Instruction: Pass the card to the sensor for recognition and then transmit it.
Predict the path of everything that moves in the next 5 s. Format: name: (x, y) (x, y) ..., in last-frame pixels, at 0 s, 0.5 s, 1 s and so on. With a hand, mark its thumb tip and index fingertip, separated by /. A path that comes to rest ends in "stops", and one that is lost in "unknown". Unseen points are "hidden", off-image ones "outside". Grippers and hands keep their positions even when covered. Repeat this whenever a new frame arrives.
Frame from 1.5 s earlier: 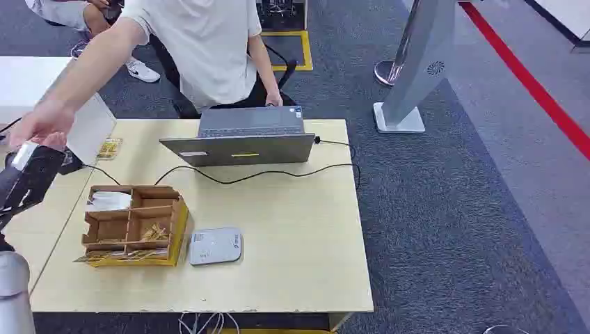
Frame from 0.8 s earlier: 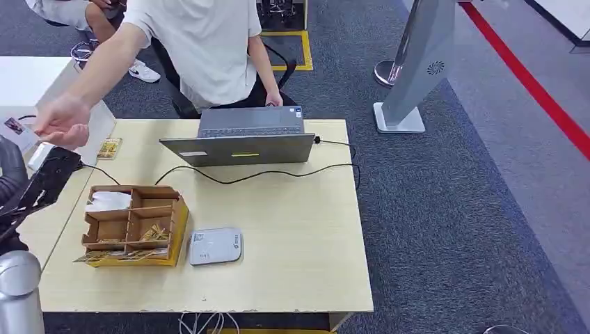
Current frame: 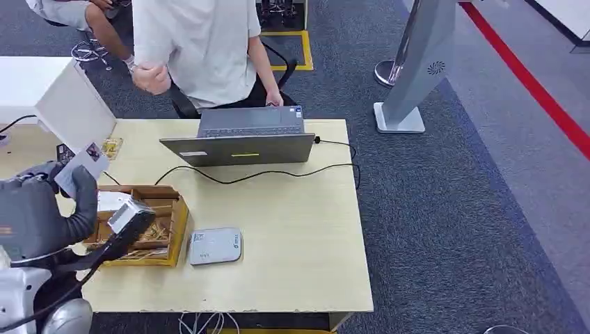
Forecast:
white photo ID card: (81, 169) (117, 190) (153, 212) (179, 230) (188, 242) (192, 247) (184, 235) (124, 167) (74, 121) (70, 119) (85, 123)
robot hand: (79, 172)/(58, 166) (116, 192)/(99, 186) (153, 212)/(140, 205) (179, 228)/(168, 221) (188, 239)/(177, 230) (192, 243)/(182, 234) (186, 233)/(175, 225) (124, 172)/(106, 167) (73, 130)/(53, 124) (71, 128)/(48, 108) (74, 129)/(43, 92)
human hand on the left: (134, 71)/(136, 79) (170, 85)/(170, 92) (207, 99)/(204, 106) (229, 107)/(224, 113) (229, 107)/(225, 113) (230, 107)/(225, 113) (231, 107)/(227, 113) (207, 68)/(215, 77) (137, 90)/(70, 99) (116, 95)/(72, 107) (113, 103)/(89, 120)

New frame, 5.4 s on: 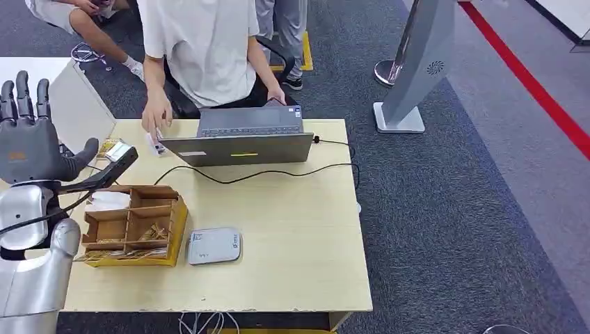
gold patterned card: (98, 257) hidden hidden hidden (98, 257) (98, 257) (98, 257) hidden (98, 257) (101, 257) (112, 255)
robot hand: (93, 141)/(44, 81) (141, 202)/(110, 143) (169, 253)/(151, 194) (168, 291)/(155, 229) (164, 314)/(153, 251) (159, 308)/(144, 249) (153, 299)/(134, 244) (146, 289)/(122, 236) (143, 283)/(115, 232) (142, 280)/(113, 231) (132, 265)/(117, 245)

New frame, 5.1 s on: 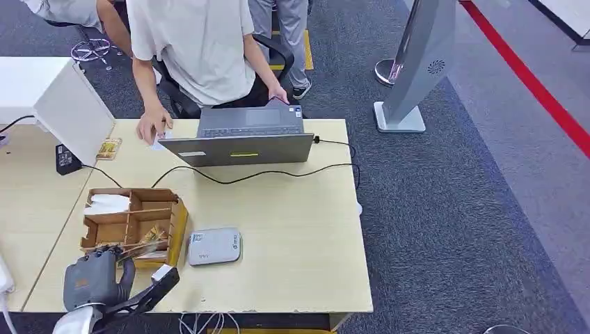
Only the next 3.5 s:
gold patterned card: (114, 255) (129, 250) (132, 227) (83, 139) (64, 106) (68, 106) (93, 116) hidden
robot hand: (129, 261)/(118, 249) (130, 263)/(120, 251) (131, 242)/(118, 232) (85, 155)/(69, 147) (69, 121)/(53, 111) (79, 126)/(59, 112) (92, 138)/(49, 97) (92, 159)/(26, 103)
human hand on the left: (171, 127)/(152, 143) (171, 127)/(151, 142) (160, 115)/(136, 134) (136, 112)/(54, 98) (91, 106)/(33, 90) (73, 104)/(44, 101) (100, 104)/(83, 116) (130, 148)/(115, 159)

